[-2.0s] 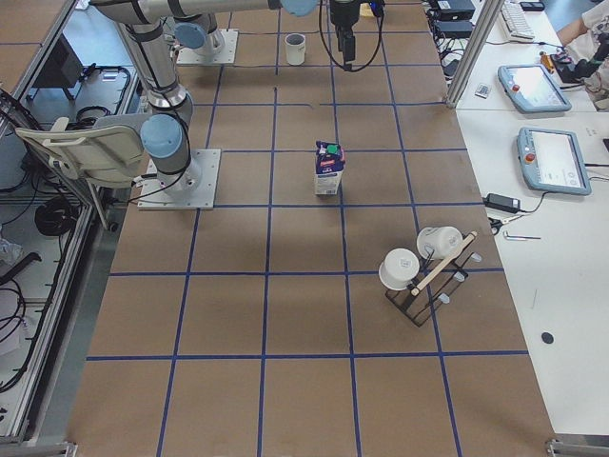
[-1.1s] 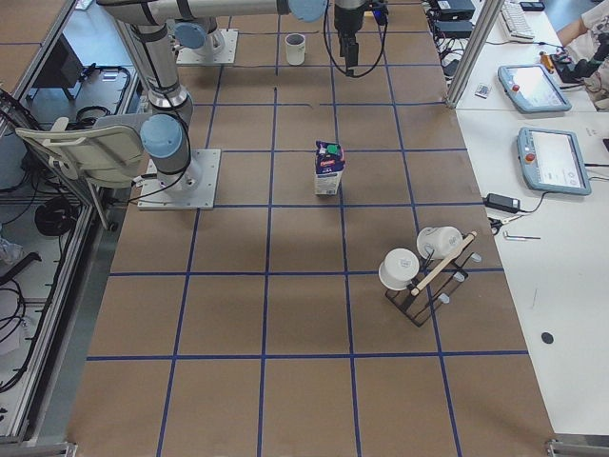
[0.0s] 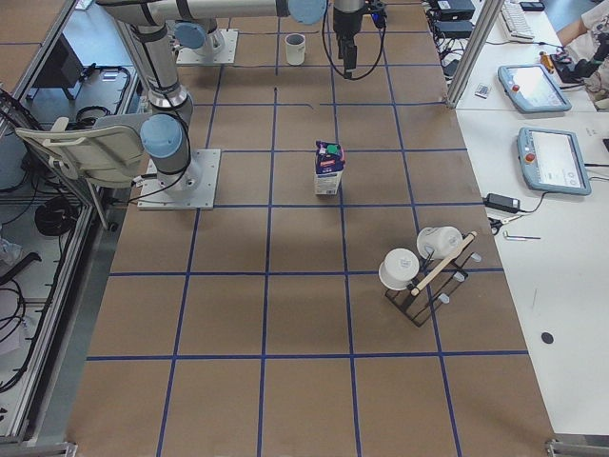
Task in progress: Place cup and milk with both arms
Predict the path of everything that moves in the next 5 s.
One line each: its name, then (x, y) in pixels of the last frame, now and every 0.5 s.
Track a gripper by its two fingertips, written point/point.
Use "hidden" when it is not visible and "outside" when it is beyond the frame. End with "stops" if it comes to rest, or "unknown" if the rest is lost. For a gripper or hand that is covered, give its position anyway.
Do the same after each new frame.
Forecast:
robot's left gripper: outside outside outside outside outside outside outside (304, 6)/(304, 19) (294, 28)/(293, 42) (286, 41)/(285, 51) (289, 48)/(288, 49)

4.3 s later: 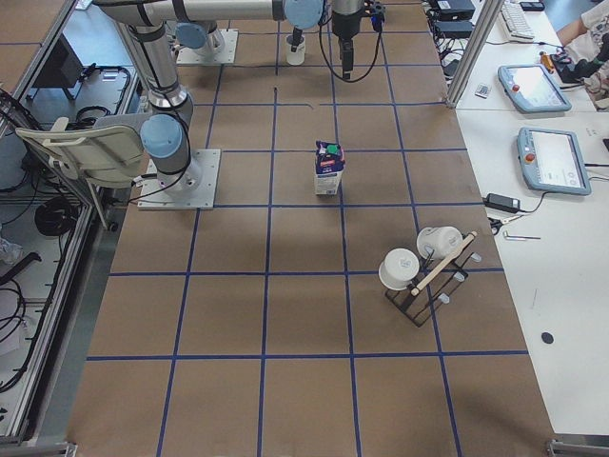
white cup: (295, 49) (301, 52) (307, 55) (311, 61) (303, 87) (299, 92) (297, 96) (297, 96) (297, 96) hidden hidden
robot's left gripper: (289, 36)/(287, 48) (286, 46)/(285, 51) (296, 48)/(296, 48) (305, 59)/(306, 59) (295, 85)/(296, 86) (287, 88)/(290, 93) (299, 63)/(303, 77) (315, 16)/(316, 30) outside/(313, 1) outside outside
robot's right gripper: (344, 61)/(347, 80) (344, 61)/(346, 80) (344, 62)/(347, 80) (344, 63)/(346, 81) (344, 63)/(346, 81) (344, 63)/(346, 82) (344, 64)/(346, 83) (347, 73)/(349, 92) (341, 109)/(343, 130) (327, 139)/(329, 161) (326, 151)/(328, 172)

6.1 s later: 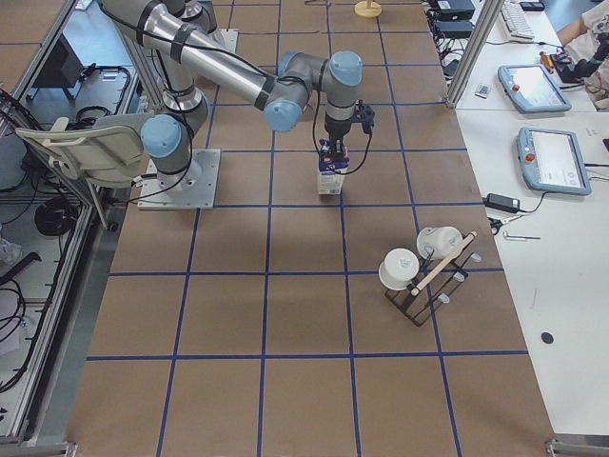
blue and white milk carton: (332, 168) (323, 142) (313, 116) (305, 95) (303, 97) (301, 99) stops
robot's right gripper: (333, 148)/(334, 154) (327, 110)/(328, 116) (314, 85)/(314, 91) (307, 82)/(306, 87) (304, 84)/(304, 89) (302, 86)/(301, 91) (301, 84)/(301, 94) (309, 75)/(310, 90) (340, 63)/(340, 81) (348, 62)/(351, 82) (339, 59)/(342, 78)

